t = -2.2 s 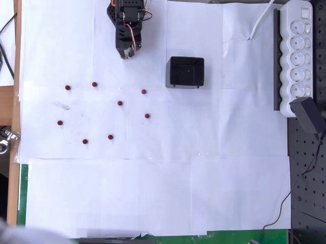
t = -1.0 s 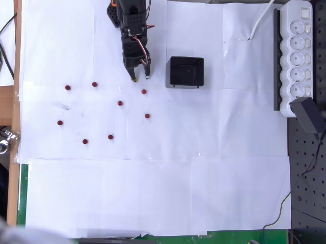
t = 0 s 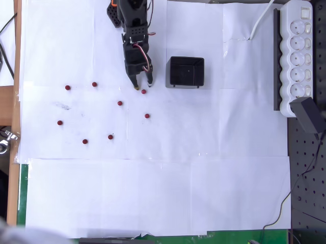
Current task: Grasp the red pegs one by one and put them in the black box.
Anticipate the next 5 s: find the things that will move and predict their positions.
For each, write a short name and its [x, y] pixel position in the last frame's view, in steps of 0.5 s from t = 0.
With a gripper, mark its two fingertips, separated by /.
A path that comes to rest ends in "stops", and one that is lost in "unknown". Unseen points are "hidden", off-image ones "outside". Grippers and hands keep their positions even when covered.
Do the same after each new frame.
red peg: [144, 91] [144, 91] [144, 91] [145, 91] [159, 87] [173, 82] [184, 77] [185, 75] hidden [186, 71] [186, 71]
black robot gripper: [138, 89]/[150, 86] [139, 90]/[149, 88] [140, 92]/[148, 89] [141, 93]/[148, 91] [155, 88]/[162, 86] [168, 82]/[176, 81] [180, 76]/[189, 75] [178, 72]/[190, 71] [153, 70]/[167, 69] [116, 71]/[128, 73] [101, 78]/[111, 82]

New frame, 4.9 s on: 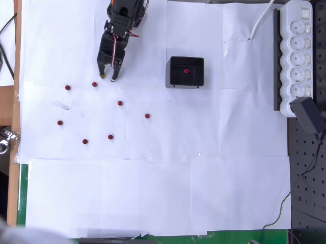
black robot gripper: [103, 78]/[113, 81] [96, 79]/[105, 83] [94, 81]/[103, 86] [92, 83]/[101, 88] [91, 84]/[99, 87] [101, 77]/[107, 78] [146, 70]/[153, 71] [178, 70]/[186, 72] [175, 72]/[187, 74] [124, 80]/[137, 83] [83, 77]/[93, 83]

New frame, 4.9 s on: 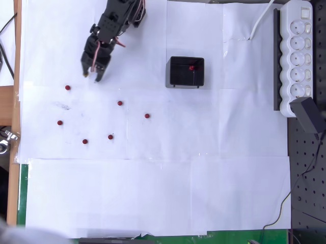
red peg: [68, 88] [68, 88] [68, 88] [67, 88] [66, 87] [70, 80] [78, 71] hidden hidden hidden hidden
black robot gripper: [86, 76]/[96, 82] [72, 80]/[81, 86] [67, 84]/[75, 91] [64, 84]/[72, 91] [63, 84]/[69, 91] [67, 78]/[73, 82] [93, 70]/[100, 73] [140, 71]/[147, 73] [174, 73]/[182, 74] [158, 76]/[169, 76] [142, 79]/[156, 79]

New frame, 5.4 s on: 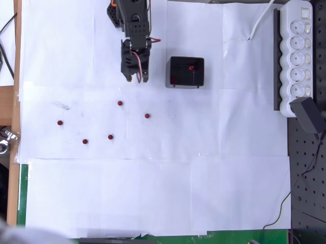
red peg: [120, 103] [120, 103] [120, 103] [120, 103] [120, 103] [120, 103] [120, 101] [129, 93] [171, 78] [180, 76] [182, 76]
black robot gripper: [129, 81]/[145, 81] [124, 86]/[138, 87] [118, 91]/[132, 93] [117, 96]/[130, 97] [115, 101]/[129, 102] [114, 104]/[128, 106] [116, 102]/[124, 103] [125, 92]/[133, 94] [168, 78]/[175, 77] [177, 76]/[184, 77] [180, 75]/[191, 77]

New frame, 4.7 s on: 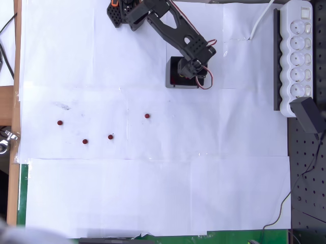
red peg: [183, 75] [180, 77] [177, 79] stops
black robot gripper: [180, 75]/[187, 76] [181, 76]/[193, 76] [165, 82]/[180, 81] [137, 93]/[151, 92] [136, 99]/[146, 98] [137, 109]/[148, 108] [139, 114]/[150, 113] [142, 115]/[152, 113] [144, 115]/[155, 113] [141, 118]/[153, 117] [140, 118]/[151, 117]

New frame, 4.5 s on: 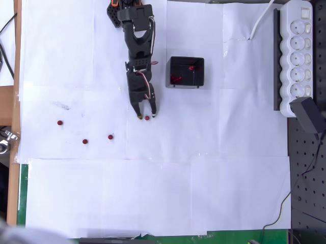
red peg: [147, 118] [146, 118] [145, 118] [151, 110] [169, 92] [183, 78] [179, 76] [176, 75] stops
black robot gripper: [141, 118]/[153, 117] [140, 118]/[151, 117] [140, 118]/[149, 118] [147, 111]/[155, 110] [164, 93]/[173, 92] [175, 79]/[184, 78] [157, 85]/[168, 85] [139, 91]/[152, 92] [118, 101]/[131, 103] [106, 117]/[119, 120] [104, 129]/[119, 132]

